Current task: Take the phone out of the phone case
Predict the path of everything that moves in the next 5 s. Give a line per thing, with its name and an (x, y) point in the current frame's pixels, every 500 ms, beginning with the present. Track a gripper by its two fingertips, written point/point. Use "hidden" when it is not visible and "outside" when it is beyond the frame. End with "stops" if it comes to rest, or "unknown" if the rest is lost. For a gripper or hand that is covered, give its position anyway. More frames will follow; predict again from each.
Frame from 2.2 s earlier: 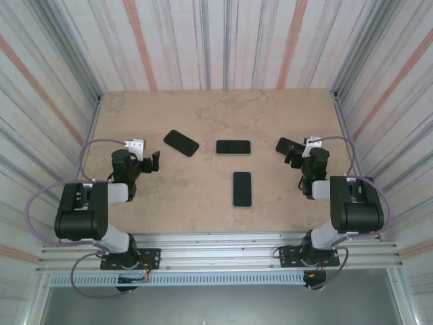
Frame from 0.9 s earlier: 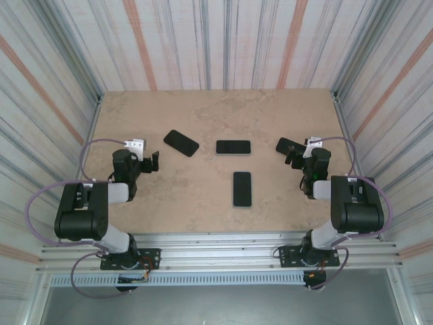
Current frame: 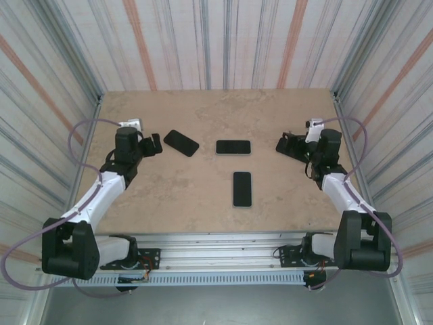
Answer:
blue phone with black screen: (181, 143) (181, 143) (181, 143) (181, 143) (181, 143) (180, 145) (179, 143) (186, 137) (194, 132) (196, 130) (200, 120)
black phone case: (181, 143) (181, 143) (181, 143) (181, 143) (181, 143) (180, 145) (179, 143) (186, 137) (194, 132) (196, 130) (200, 120)
robot's left gripper: (135, 141)/(158, 136) (156, 143)/(176, 131) (165, 143)/(181, 129) (170, 147)/(185, 133) (171, 149)/(185, 136) (171, 150)/(182, 139) (170, 150)/(183, 140) (176, 134)/(191, 124) (186, 134)/(202, 125) (190, 132)/(205, 123) (184, 123)/(201, 111)
robot's right gripper: (283, 134)/(305, 134) (247, 142)/(266, 136) (226, 143)/(244, 136) (216, 143)/(233, 136) (213, 144)/(229, 137) (212, 143)/(228, 138) (210, 141)/(226, 140) (201, 142)/(214, 143) (202, 144)/(208, 146) (202, 140)/(203, 141) (207, 133)/(208, 134)

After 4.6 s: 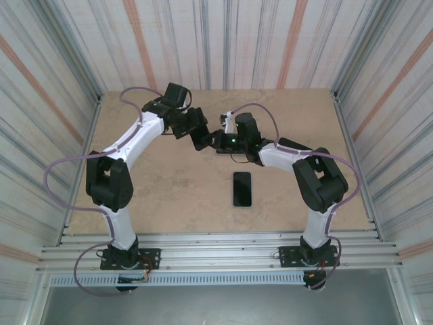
blue phone with black screen: (197, 130) (201, 117) (202, 109) (198, 106) (198, 102) (199, 98) (200, 94) stops
black phone case: (197, 130) (201, 117) (202, 109) (198, 106) (198, 102) (199, 98) (200, 94) stops
robot's left gripper: (189, 132)/(206, 122) (183, 119)/(198, 107) (193, 99)/(198, 89) (197, 94)/(198, 90) (195, 91)/(195, 88) (194, 88)/(194, 87) (193, 82)/(193, 80) stops
robot's right gripper: (202, 140)/(203, 140) (208, 130)/(209, 131) (205, 118)/(206, 119) (200, 117)/(201, 118) (201, 115)/(201, 116) (202, 111)/(202, 116) (201, 117)/(203, 121) (201, 113)/(202, 115) stops

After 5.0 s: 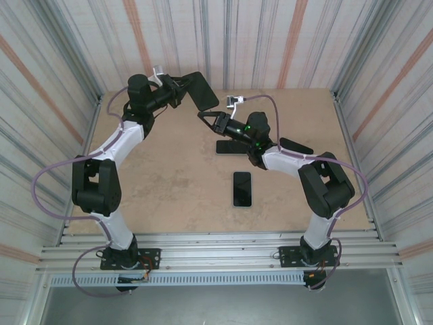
blue phone with black screen: (201, 91) (201, 91) (202, 92) (202, 93) (199, 93) (200, 96) (202, 99) (204, 101) stops
black phone case: (201, 91) (201, 91) (202, 92) (202, 93) (199, 93) (200, 97) (202, 100) (204, 101) stops
robot's left gripper: (192, 81)/(192, 79) (193, 81)/(193, 79) (192, 80)/(192, 79) (193, 82)/(193, 80) (191, 81)/(191, 79) (194, 77)/(194, 77) (199, 82)/(199, 82) (202, 83)/(202, 83) stops
robot's right gripper: (199, 114)/(200, 116) (200, 110)/(201, 111) (200, 112)/(200, 113) (202, 116)/(203, 116) (214, 113)/(217, 114) (219, 121)/(222, 117) (210, 133)/(212, 127) stops

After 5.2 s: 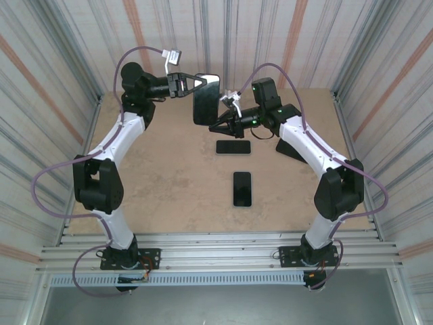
blue phone with black screen: (206, 100) (207, 98) (212, 103) (213, 100) (212, 98) (212, 97) stops
black phone case: (206, 100) (207, 98) (212, 103) (213, 100) (212, 98) stops
robot's left gripper: (206, 82)/(206, 82) (207, 80)/(207, 80) (214, 85)/(214, 84) (210, 81)/(210, 80) (208, 81)/(208, 80) (208, 81)/(208, 80) (208, 81)/(208, 79) (208, 78)/(208, 77) (210, 79)/(210, 78) (211, 82)/(211, 79) (208, 98)/(210, 85)
robot's right gripper: (210, 130)/(211, 128) (211, 129)/(211, 127) (217, 119)/(217, 117) (223, 121)/(226, 116) (228, 112)/(231, 112) (229, 110)/(230, 110) (228, 111)/(229, 110) (226, 110)/(228, 110) (222, 109)/(223, 110) stops

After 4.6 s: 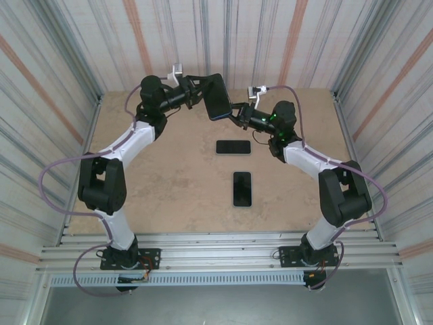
blue phone with black screen: (216, 97) (216, 96) (215, 95) (215, 95) (215, 95) (210, 96) (206, 98) (203, 99) (201, 101) (200, 103) (198, 105)
black phone case: (216, 97) (216, 97) (216, 96) (216, 95) (215, 95) (211, 97) (207, 99) (204, 100) (201, 101) (200, 104) (199, 106)
robot's left gripper: (211, 84)/(211, 79) (206, 102)/(208, 88) (206, 119)/(207, 104) (215, 116)/(214, 105) (215, 114)/(213, 105) (213, 122)/(211, 111) (210, 119)/(208, 111) (206, 117)/(204, 109) (206, 119)/(204, 109) (202, 123)/(200, 113) (202, 126)/(200, 115)
robot's right gripper: (220, 107)/(221, 108) (221, 106)/(221, 107) (223, 101)/(223, 101) (217, 105)/(217, 105) (216, 105)/(216, 105) (212, 107)/(212, 107) (208, 108)/(209, 109) (207, 109)/(207, 109) (204, 112)/(204, 112) stops

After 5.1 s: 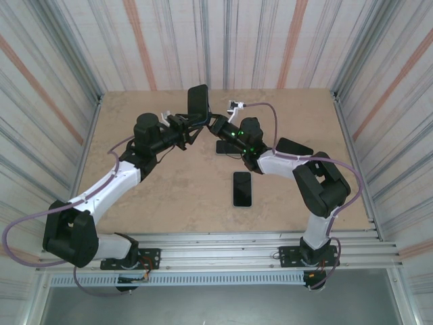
blue phone with black screen: (198, 106) (198, 105) (198, 105) (197, 105) (195, 105) (199, 103) (204, 98) (173, 108) (162, 125) (160, 138) (153, 144)
black phone case: (199, 106) (199, 107) (198, 108) (197, 109) (196, 112) (200, 110) (206, 106) (206, 112) (189, 133) (182, 139) (177, 144)
robot's left gripper: (201, 126)/(200, 116) (198, 124)/(197, 114) (196, 119)/(195, 111) (195, 110)/(195, 108) (194, 111)/(194, 109) (197, 110)/(197, 109) (202, 105)/(202, 103) (174, 115)/(174, 113) (163, 132)/(163, 130) (161, 144)/(161, 143) (154, 150)/(154, 149)
robot's right gripper: (201, 115)/(201, 115) (199, 115)/(200, 115) (199, 114)/(199, 114) (197, 113)/(198, 114) (199, 120)/(199, 120) (200, 118)/(200, 118) (208, 115)/(208, 115) (209, 120)/(209, 120) (192, 139)/(192, 140) (184, 145)/(185, 145) (179, 149)/(179, 149)

